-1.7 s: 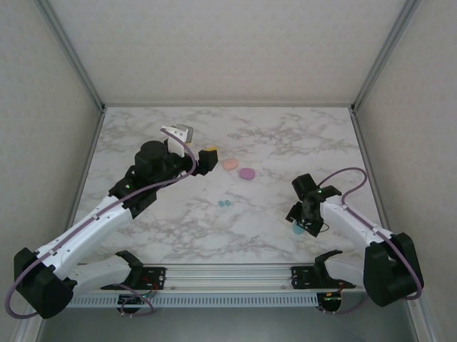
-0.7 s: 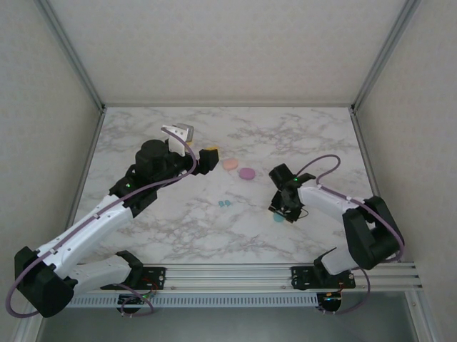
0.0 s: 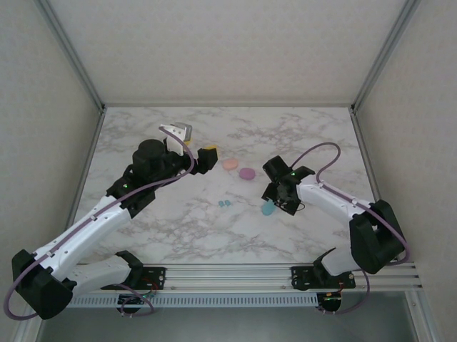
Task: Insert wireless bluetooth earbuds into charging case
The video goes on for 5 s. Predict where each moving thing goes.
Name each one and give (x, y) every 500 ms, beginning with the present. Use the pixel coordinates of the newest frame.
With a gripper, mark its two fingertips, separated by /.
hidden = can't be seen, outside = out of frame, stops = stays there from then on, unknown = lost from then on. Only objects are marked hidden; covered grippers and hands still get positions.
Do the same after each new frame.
blue charging case: (268, 207) (264, 207) (261, 204) (260, 199) (260, 200) (260, 202) (260, 204) (260, 205) (261, 206) (261, 205) (256, 172)
robot's right gripper: (269, 197)/(286, 205) (257, 201)/(274, 210) (244, 198)/(260, 207) (251, 180)/(268, 185) (245, 187)/(261, 188) (245, 195)/(262, 195) (248, 193)/(264, 190) (249, 203)/(264, 200) (253, 206)/(264, 203) (253, 205)/(263, 203) (251, 177)/(259, 171)

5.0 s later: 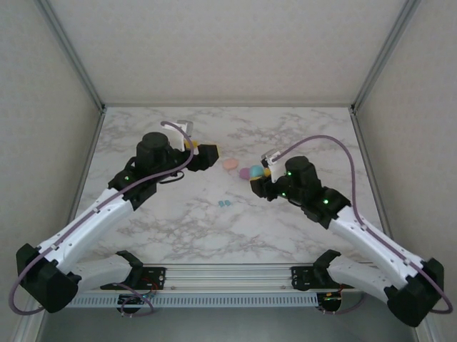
blue charging case: (256, 172) (252, 170) (251, 169) (251, 169) (251, 167) (250, 161) (243, 149) (242, 147) (240, 152) (234, 155) (231, 161)
robot's left gripper: (198, 142)/(218, 148) (232, 151)/(243, 157) (243, 159)/(253, 165) (244, 160)/(252, 164) (247, 162)/(253, 165) (245, 157)/(248, 159) (237, 145)/(240, 145) (237, 145)/(240, 144) (233, 145)/(240, 144) (214, 148)/(225, 166) (227, 161)/(230, 179)
robot's right gripper: (251, 178)/(259, 172) (245, 175)/(252, 167) (244, 175)/(251, 166) (244, 173)/(251, 165) (245, 170)/(252, 162) (246, 168)/(259, 155) (240, 160)/(254, 144) (240, 155)/(248, 144) (239, 157)/(246, 148) (238, 162)/(241, 153) (235, 169)/(237, 160)

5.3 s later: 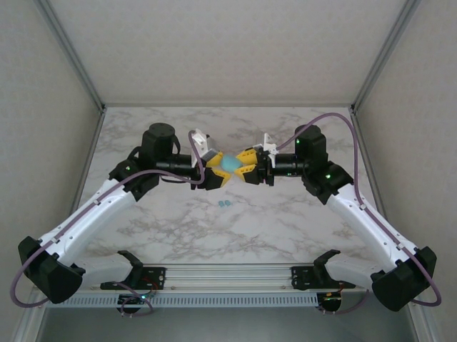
blue charging case: (231, 163) (231, 162) (231, 162) (231, 162) (230, 161) (228, 159) (224, 153) (206, 143) (197, 141) (191, 140) (192, 140)
robot's left gripper: (229, 162)/(230, 177) (230, 161)/(232, 172) (230, 161)/(232, 173) (231, 162)/(232, 172) (228, 162)/(230, 172) (227, 160)/(229, 170) (224, 158)/(227, 167) (206, 147)/(212, 154) (192, 144)/(199, 151) stops
robot's right gripper: (235, 169)/(236, 160) (235, 168)/(237, 159) (235, 168)/(237, 159) (235, 169)/(236, 159) (234, 170)/(238, 156) (234, 161)/(240, 147) (233, 147)/(242, 135) (254, 138)/(263, 139) (231, 193)/(238, 193) (225, 197)/(232, 197) (225, 203)/(231, 203)

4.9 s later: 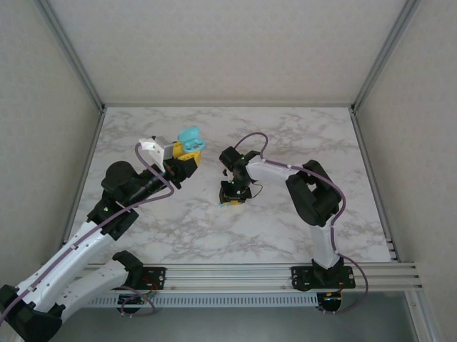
small blue earbud: (228, 203) (232, 204) (237, 205) (239, 206) (239, 206) (239, 206) (240, 206) (242, 207) (244, 208) (245, 208) hidden
robot's right gripper: (224, 202)/(231, 202) (232, 203)/(238, 202) (241, 204)/(247, 203) (238, 200)/(245, 200) (238, 203)/(244, 203) (246, 206)/(252, 206) (234, 199)/(242, 199) (240, 205)/(246, 204) (255, 212)/(260, 212) (243, 202)/(252, 202) (239, 203)/(248, 202)

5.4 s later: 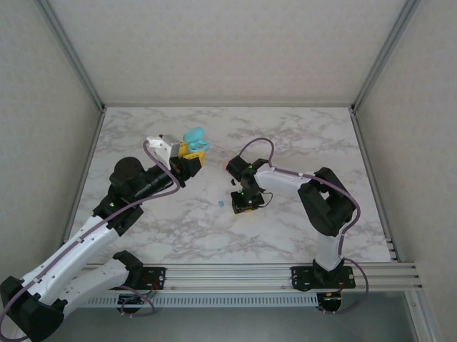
small blue earbud: hidden hidden hidden (258, 202) (257, 202) (251, 207) (242, 218) (243, 218) (243, 217) (252, 217) (261, 217)
robot's right gripper: (238, 210)/(244, 209) (238, 207)/(243, 207) (252, 200)/(258, 201) (261, 199)/(268, 200) (253, 193)/(262, 193) (242, 204)/(249, 202) (236, 207)/(243, 204) (235, 210)/(245, 210) (235, 212)/(245, 211) (239, 215)/(245, 214) (258, 213)/(263, 213)

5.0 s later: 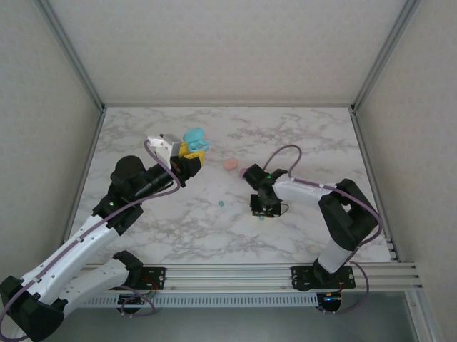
small blue earbud: (261, 217) (262, 216) (252, 213) (244, 214) (241, 217) (240, 218) (239, 219) (238, 220) (237, 220) (236, 220) (231, 218)
robot's right gripper: (258, 213)/(263, 213) (258, 212)/(266, 215) (242, 209)/(251, 211) (239, 196)/(248, 196) (238, 200)/(247, 200) (236, 209)/(244, 208) (230, 216)/(237, 214) (221, 218)/(228, 215) (236, 215)/(245, 217) (232, 215)/(240, 218) (225, 212)/(231, 214)

